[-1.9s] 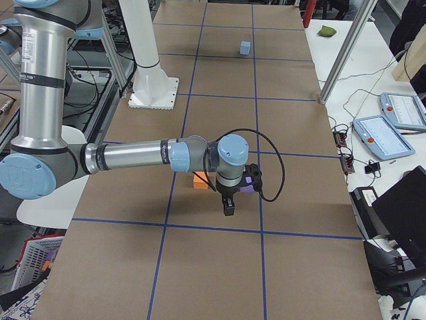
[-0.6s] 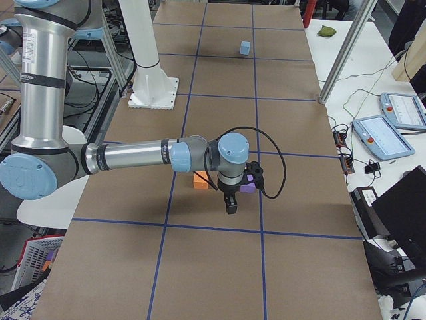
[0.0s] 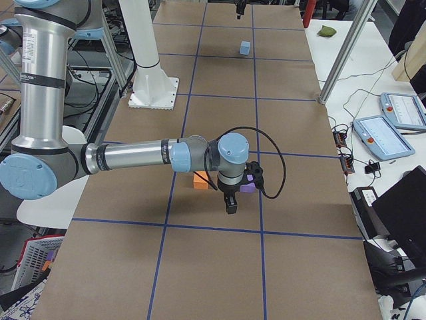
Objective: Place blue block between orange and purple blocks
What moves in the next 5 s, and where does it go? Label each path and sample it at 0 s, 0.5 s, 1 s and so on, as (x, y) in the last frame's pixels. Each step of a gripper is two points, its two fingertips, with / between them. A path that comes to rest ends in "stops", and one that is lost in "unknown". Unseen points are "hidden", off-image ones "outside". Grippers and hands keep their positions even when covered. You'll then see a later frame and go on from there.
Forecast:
light blue block: (245, 48) (245, 48) (245, 48) (246, 49) (247, 49) (245, 61) (238, 77) (230, 91) stops
robot's left gripper: (241, 18)/(237, 22) (241, 37)/(238, 43) (241, 44)/(238, 50) (246, 47)/(244, 54) (247, 50)/(245, 54) (246, 62)/(246, 66) (235, 79)/(236, 83) (230, 90)/(231, 96) (232, 83)/(232, 92) (241, 53)/(240, 60) (250, 18)/(247, 24)
robot's right gripper: (225, 188)/(229, 210) (224, 189)/(229, 211) (224, 189)/(228, 211) (223, 189)/(228, 211) (223, 189)/(228, 211) (223, 189)/(228, 211) (223, 189)/(228, 211) (223, 190)/(227, 212) (227, 185)/(232, 207) (237, 160)/(245, 179) (243, 118)/(248, 135)

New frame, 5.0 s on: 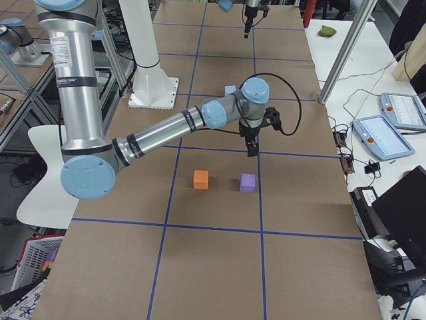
light blue block: (230, 93) (230, 93) (230, 93) (230, 93) (230, 93) (231, 94) (231, 107) (228, 133) (226, 159) (225, 172) (224, 184)
robot's left gripper: (250, 21)/(247, 27) outside outside outside stops
robot's right gripper: (244, 121)/(249, 137) (233, 91)/(236, 104) (231, 80)/(234, 91) (230, 83)/(234, 93) (230, 89)/(233, 98) (231, 90)/(232, 96) (236, 94)/(237, 102) (237, 118)/(238, 127) (229, 154)/(228, 164) (226, 174)/(226, 185) (227, 179)/(226, 189)

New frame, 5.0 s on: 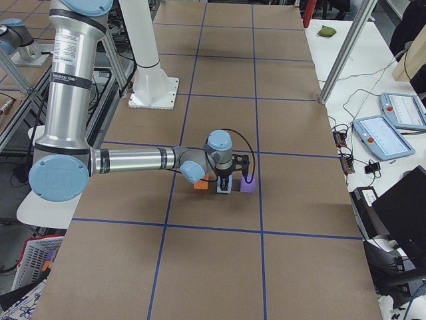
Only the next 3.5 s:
robot's right gripper: (227, 179)/(226, 189) (229, 167)/(228, 184) (232, 166)/(233, 185) (228, 192)/(232, 214) (221, 199)/(224, 223) stops

